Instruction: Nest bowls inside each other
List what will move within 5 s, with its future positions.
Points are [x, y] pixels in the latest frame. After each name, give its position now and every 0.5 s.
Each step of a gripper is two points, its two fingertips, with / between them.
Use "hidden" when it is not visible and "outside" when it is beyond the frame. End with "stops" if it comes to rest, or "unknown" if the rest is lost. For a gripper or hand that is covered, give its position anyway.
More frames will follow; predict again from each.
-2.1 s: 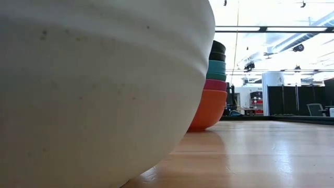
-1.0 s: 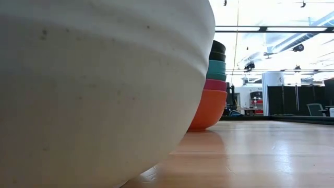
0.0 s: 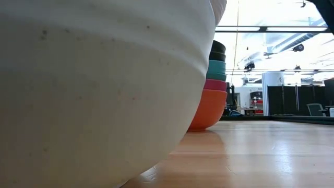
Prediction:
white bowl: [191, 9] [191, 21] [190, 25] [190, 36] [189, 47] [187, 52] [185, 52] [185, 56] stops
robot's left gripper: outside outside outside outside outside outside outside outside outside [170, 9]/[170, 9] outside
robot's right gripper: [192, 33]/[192, 33] [193, 42]/[193, 42] [193, 46]/[193, 46] [193, 52]/[193, 52] [191, 56]/[191, 56] [193, 64]/[193, 64] [191, 63]/[192, 64] [187, 48]/[189, 50] [190, 47]/[191, 49] [193, 54]/[194, 55] [206, 24]/[208, 27]

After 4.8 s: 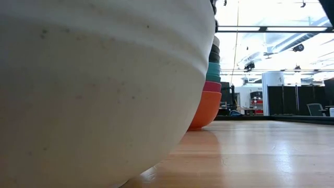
speckled white bowl: [78, 81] [78, 81] [78, 81] [78, 81] [78, 81] [78, 81] [78, 81] [78, 81] [83, 76] [89, 70] [94, 65]
robot's right gripper: [196, 39]/[198, 42] [218, 3]/[220, 7] outside outside outside outside outside outside outside [216, 24]/[192, 29] [186, 42]/[182, 42]

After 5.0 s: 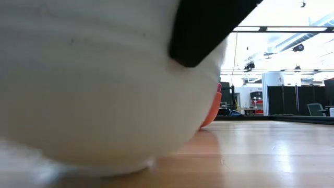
speckled white bowl: [94, 65] [83, 29] hidden hidden hidden hidden hidden [205, 0] [199, 5] [190, 13] [187, 23]
robot's right gripper: [186, 42]/[182, 42] outside outside outside outside outside outside outside outside outside [203, 13]/[203, 13]

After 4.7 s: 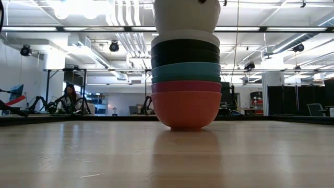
speckled white bowl: [186, 16] [187, 27] [188, 39] [187, 44] [186, 44] [186, 45] stops
robot's right gripper: [203, 2]/[203, 2] [197, 14]/[197, 14] [199, 22]/[199, 22] [199, 27]/[199, 27] [199, 26]/[197, 28] [195, 13]/[194, 15] [193, 11]/[193, 12] outside outside outside outside

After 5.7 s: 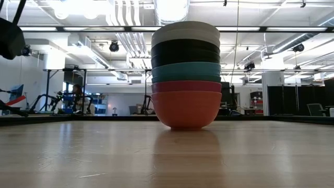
teal bowl: hidden hidden hidden hidden [194, 0] [192, 11] [186, 27] [185, 37] [186, 43] stops
robot's left gripper: outside outside outside outside outside [181, 31]/[181, 31] [172, 44]/[172, 44] [171, 47]/[173, 44] [167, 30]/[170, 24] outside [181, 21]/[181, 21]
robot's right gripper: outside outside outside outside outside outside outside outside outside outside [186, 5]/[187, 6]

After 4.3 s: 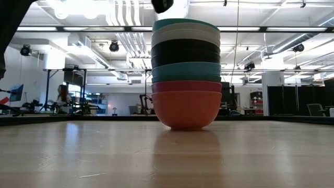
robot's left gripper: outside [184, 6]/[184, 6] [175, 34]/[175, 34] [175, 19]/[175, 19] outside [163, 22]/[163, 22] outside outside outside outside outside
robot's right gripper: outside outside [192, 28]/[192, 29] [192, 22]/[193, 23] [199, 17]/[199, 18] [199, 18]/[199, 19] outside [203, 29]/[203, 30] [203, 30]/[204, 31] outside outside

